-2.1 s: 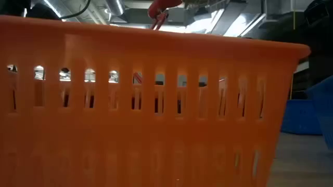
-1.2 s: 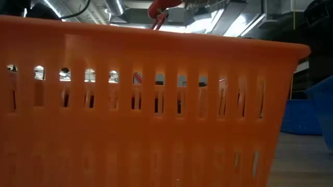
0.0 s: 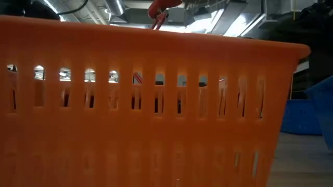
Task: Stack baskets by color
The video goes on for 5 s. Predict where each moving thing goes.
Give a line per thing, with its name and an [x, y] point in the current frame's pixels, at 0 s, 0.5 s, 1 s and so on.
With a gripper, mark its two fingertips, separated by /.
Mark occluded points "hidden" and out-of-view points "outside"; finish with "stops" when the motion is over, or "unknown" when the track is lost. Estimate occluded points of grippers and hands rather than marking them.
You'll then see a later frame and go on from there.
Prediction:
blue plastic basket: [324, 106] [324, 106] [324, 106] [324, 106] [324, 106] [324, 106] [324, 106] [324, 106] [324, 106] [324, 103] [311, 30]

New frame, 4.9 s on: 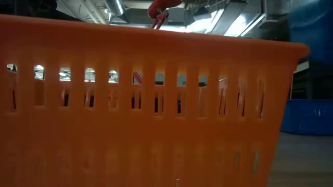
blue plastic basket: [314, 31] [299, 24] [301, 46] [307, 67] [308, 76] [309, 79] [309, 79] [309, 80] [309, 81] [309, 82] [309, 86]
right gripper: outside outside [315, 50]/[323, 49] [312, 55]/[318, 54] [305, 63]/[311, 61] [303, 66]/[308, 64] [302, 67]/[308, 65] [301, 68]/[307, 66] stops

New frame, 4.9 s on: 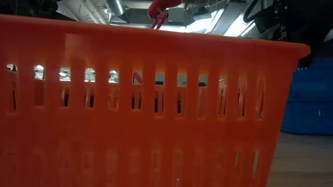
blue plastic basket: [309, 84] [309, 95] [309, 102] [308, 107] [308, 112] stops
right gripper: [301, 69]/[307, 67] [296, 68]/[312, 74] [294, 65]/[312, 72] [293, 63]/[310, 67] [292, 60]/[308, 62] outside outside outside outside outside outside

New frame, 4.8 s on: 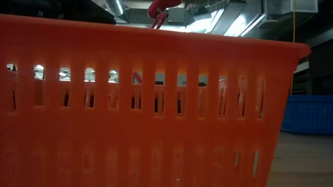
orange plastic basket: hidden hidden hidden hidden hidden hidden [290, 29] [228, 42] [167, 55] [117, 65] hidden
right gripper: outside outside outside outside outside outside outside outside outside [136, 55]/[145, 56] [144, 47]/[156, 48]

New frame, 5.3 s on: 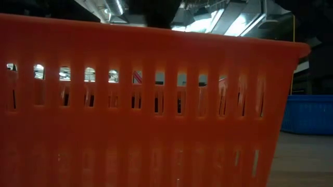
orange plastic basket: [142, 105] [142, 105] [142, 105] [142, 105] [142, 105] [142, 105] [153, 99] [158, 96] stops
right gripper: [150, 42]/[163, 43] [187, 27]/[194, 29] outside outside outside outside outside outside outside outside outside

